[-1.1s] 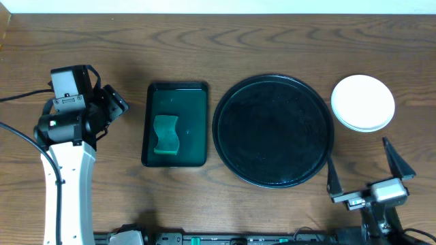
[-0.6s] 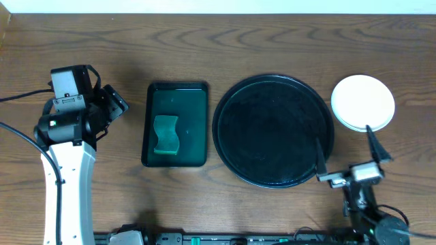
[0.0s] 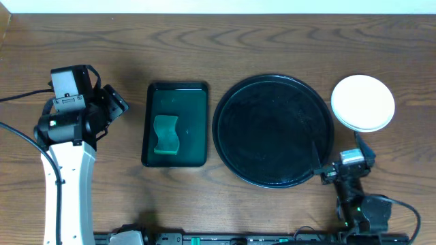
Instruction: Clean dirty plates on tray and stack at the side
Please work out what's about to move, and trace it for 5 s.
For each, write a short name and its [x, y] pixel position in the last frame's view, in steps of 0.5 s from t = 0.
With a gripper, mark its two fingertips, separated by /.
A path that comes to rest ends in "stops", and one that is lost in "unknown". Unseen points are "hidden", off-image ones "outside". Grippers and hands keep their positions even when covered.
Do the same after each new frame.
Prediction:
robot's left gripper: [90, 119]/[115, 100] [90, 119]/[115, 100] [90, 119]/[115, 100] [90, 119]/[115, 100] [87, 118]/[112, 99] [54, 143]/[85, 121] [57, 192]/[90, 174] [67, 221]/[99, 206] [66, 173]/[93, 163] [56, 141]/[85, 143] [80, 133]/[105, 130]
robot's right gripper: [313, 143]/[352, 135] [333, 137]/[372, 141] [336, 136]/[375, 142] stops

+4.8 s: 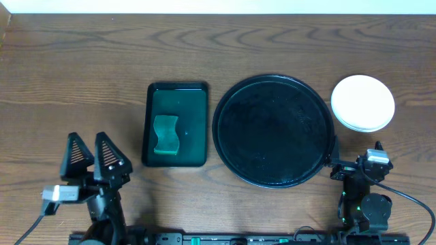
robot's left gripper: [73, 134]/[99, 133] [89, 132]/[112, 128] [99, 135]/[121, 128] [111, 145]/[135, 136] stops

